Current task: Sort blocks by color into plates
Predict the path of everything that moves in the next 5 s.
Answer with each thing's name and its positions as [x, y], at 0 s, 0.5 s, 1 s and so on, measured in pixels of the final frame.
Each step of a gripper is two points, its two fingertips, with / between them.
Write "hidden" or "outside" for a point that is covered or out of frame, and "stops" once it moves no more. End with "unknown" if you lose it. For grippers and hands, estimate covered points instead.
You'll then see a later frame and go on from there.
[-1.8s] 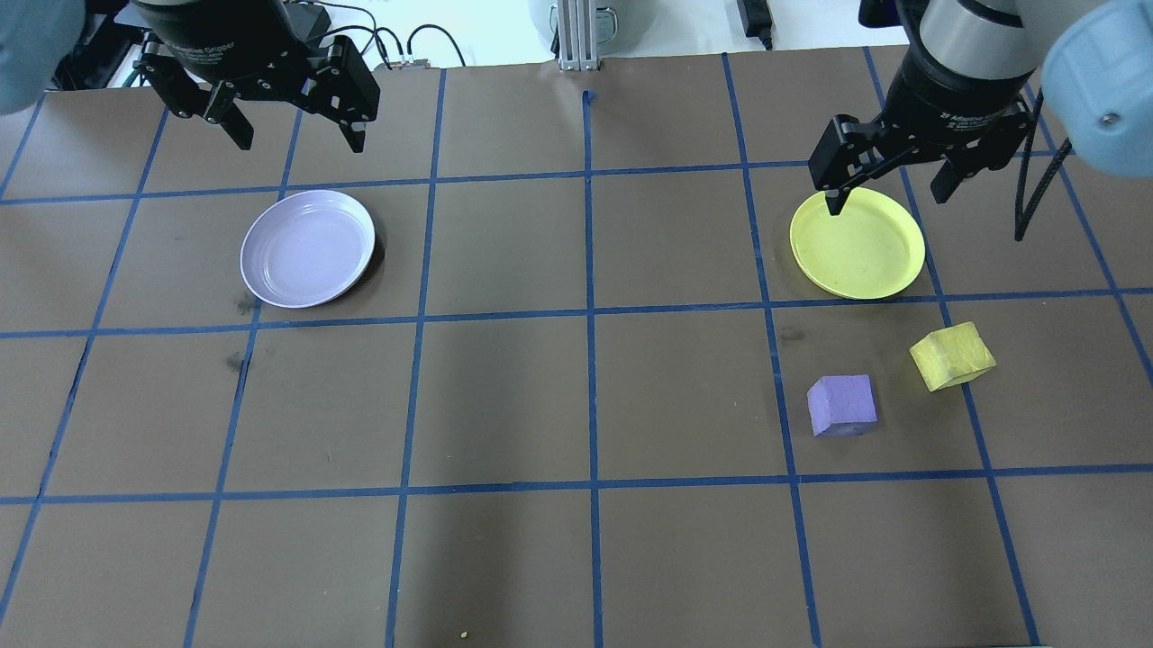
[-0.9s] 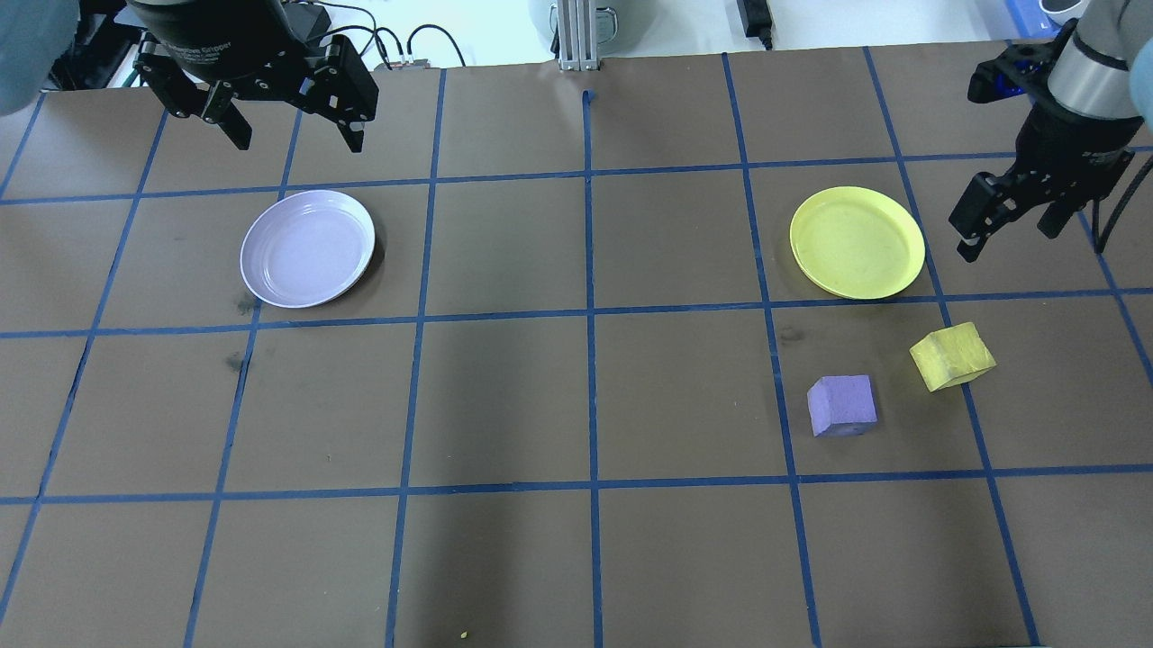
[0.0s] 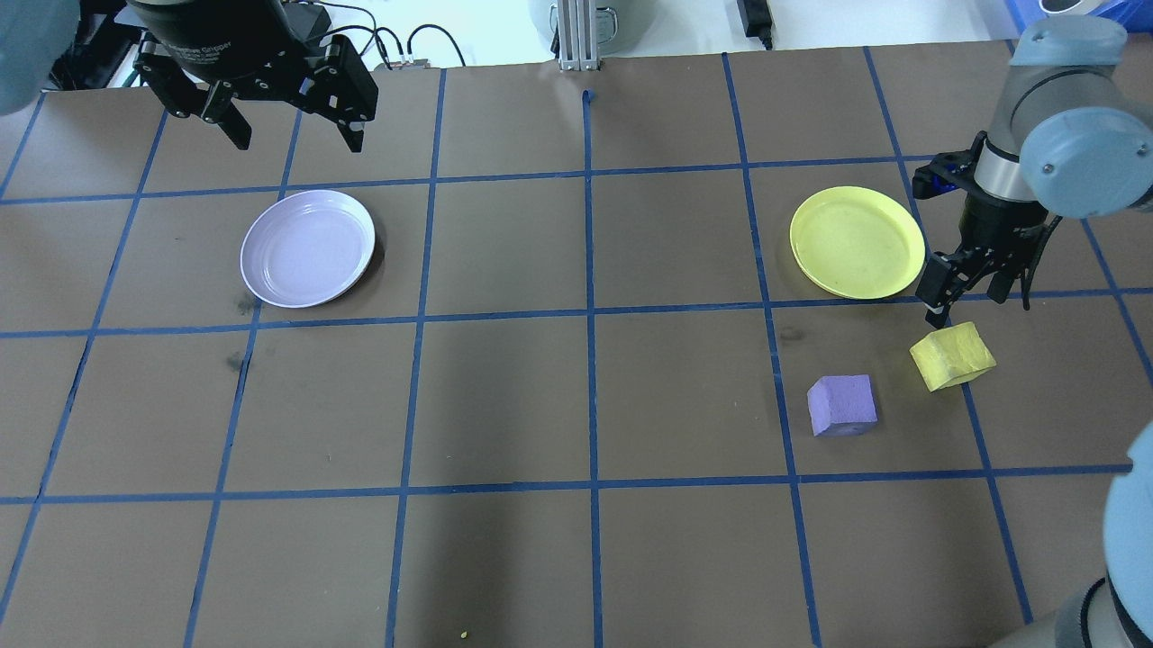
yellow foam block: [951, 356] [951, 356] [949, 359] [953, 339] [960, 267] [941, 245] [885, 235] [863, 250] stops
robot's right gripper: [936, 328]/[993, 305] [921, 349]/[981, 331] [943, 373]/[943, 373] [959, 350]/[959, 350] [957, 271]/[957, 271] [904, 236]/[907, 235] [847, 240]/[911, 230] [855, 251]/[921, 241] [861, 314]/[932, 308] [837, 362]/[907, 362] [819, 379]/[886, 379]

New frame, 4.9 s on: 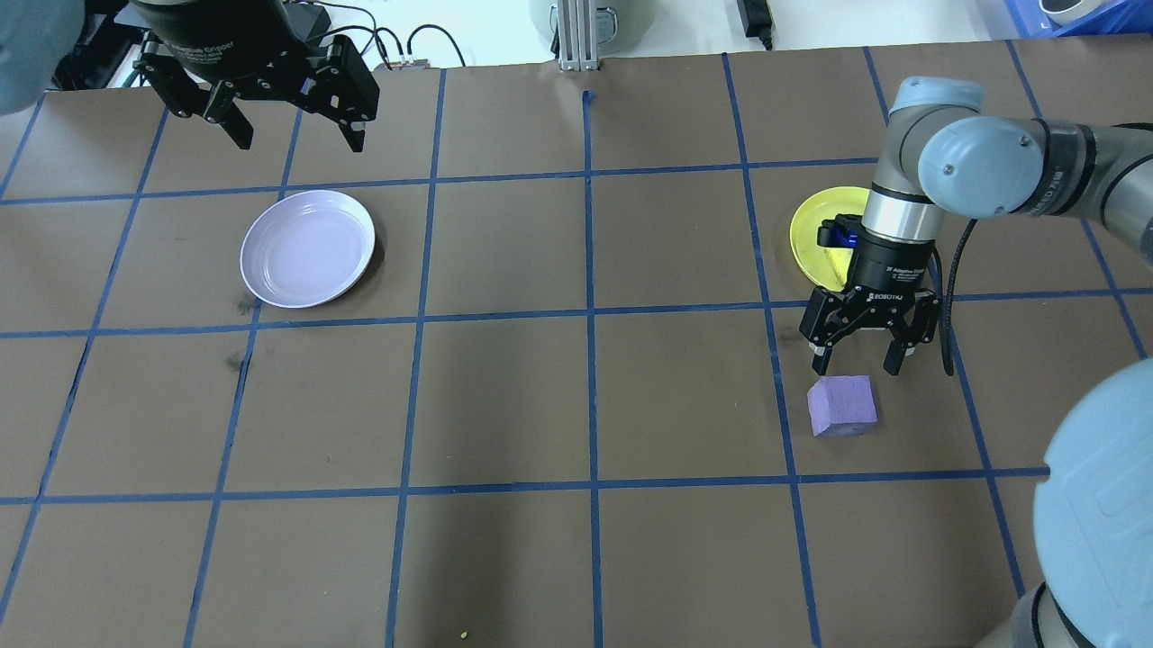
purple foam block: [841, 405] [841, 405] [841, 400] [812, 359] [705, 313] [586, 320] [499, 343] [493, 344] stops
robot's right gripper: [820, 376]/[888, 376] [839, 410]/[842, 410] [838, 422]/[838, 422] [827, 374]/[827, 374] [699, 322]/[699, 322] [556, 336]/[556, 336] [492, 357]/[499, 360] [460, 335]/[522, 360] [461, 314]/[525, 341] [544, 254]/[615, 276] [702, 226]/[782, 222]

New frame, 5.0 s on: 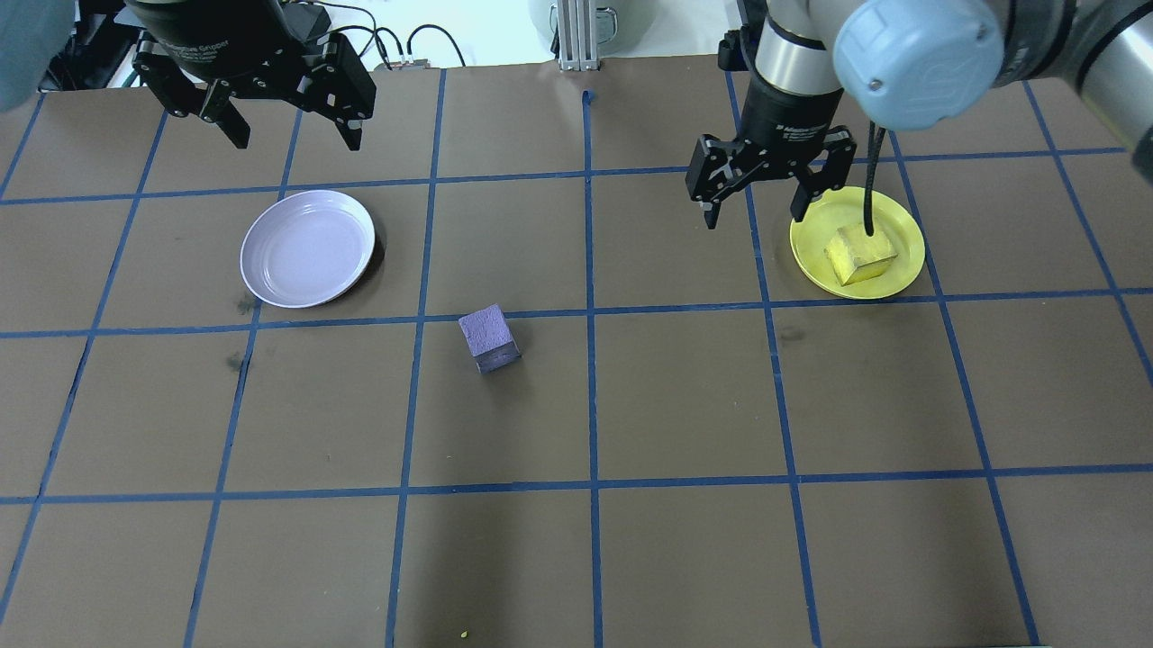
robot's left gripper: [249, 140]/[354, 142] [250, 140]/[354, 142] [251, 142]/[355, 143] [251, 142]/[356, 144] [253, 143]/[357, 145] [252, 143]/[357, 145] [251, 142]/[356, 144] [252, 142]/[357, 144] [252, 142]/[357, 144] [260, 144]/[363, 146] [314, 162]/[407, 157]
robot's right gripper: [708, 225]/[789, 220] [788, 212]/[878, 189] [822, 238]/[916, 217] [849, 244]/[944, 229] [854, 234]/[952, 219] stops

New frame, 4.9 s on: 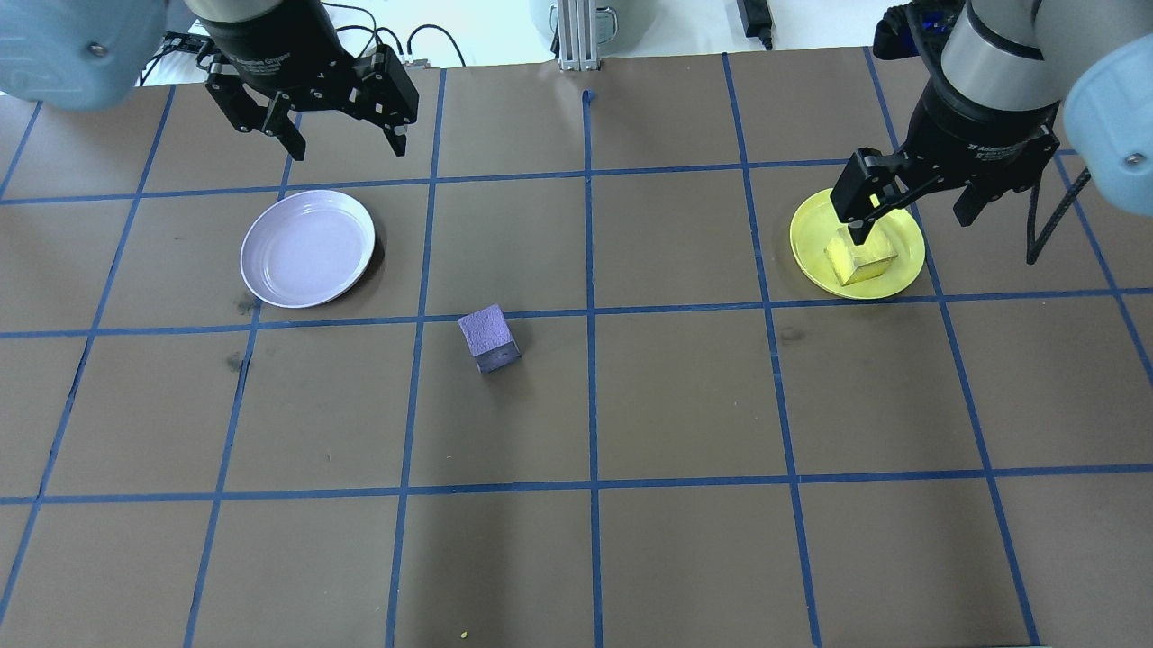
purple foam block: [488, 338] [488, 338] [488, 338] [488, 338] [488, 338] [488, 338] [490, 338] [496, 337] [478, 335] [429, 253] [358, 204]
robot's left gripper: [303, 152]/[398, 148] [362, 231]/[444, 218] [417, 297]/[490, 275] [432, 314]/[501, 294] [447, 319]/[511, 301] [449, 342]/[511, 325] [473, 346]/[516, 332] [490, 342]/[508, 336] [476, 342]/[490, 338] [431, 254]/[443, 252] [351, 201]/[363, 201]

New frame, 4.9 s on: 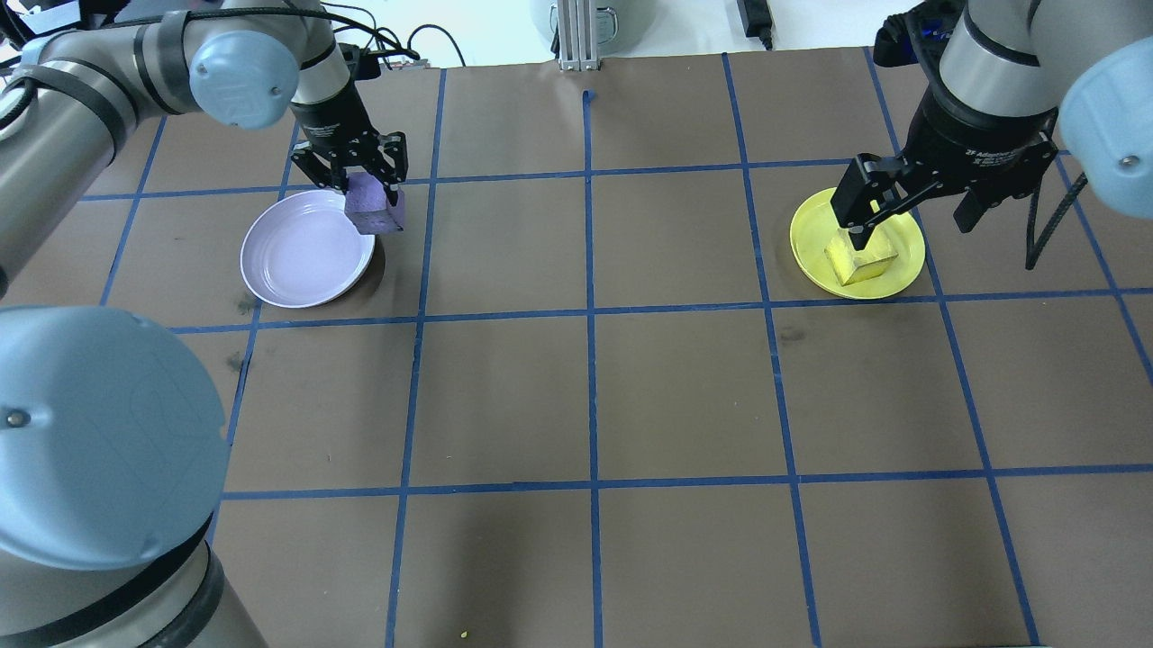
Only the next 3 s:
purple foam block: [373, 203] [297, 206] [282, 220] [300, 230] stops
robot's left gripper: [367, 204]/[379, 203] [295, 207]/[307, 207] [272, 220]/[299, 220] [266, 225]/[324, 223] [268, 218]/[327, 218] [291, 162]/[363, 163] [292, 118]/[380, 120]
robot's right gripper: [858, 242]/[957, 227] [859, 242]/[958, 226] [859, 241]/[957, 226] [859, 242]/[957, 226] [858, 242]/[957, 227] [856, 239]/[954, 224] [833, 235]/[928, 224]

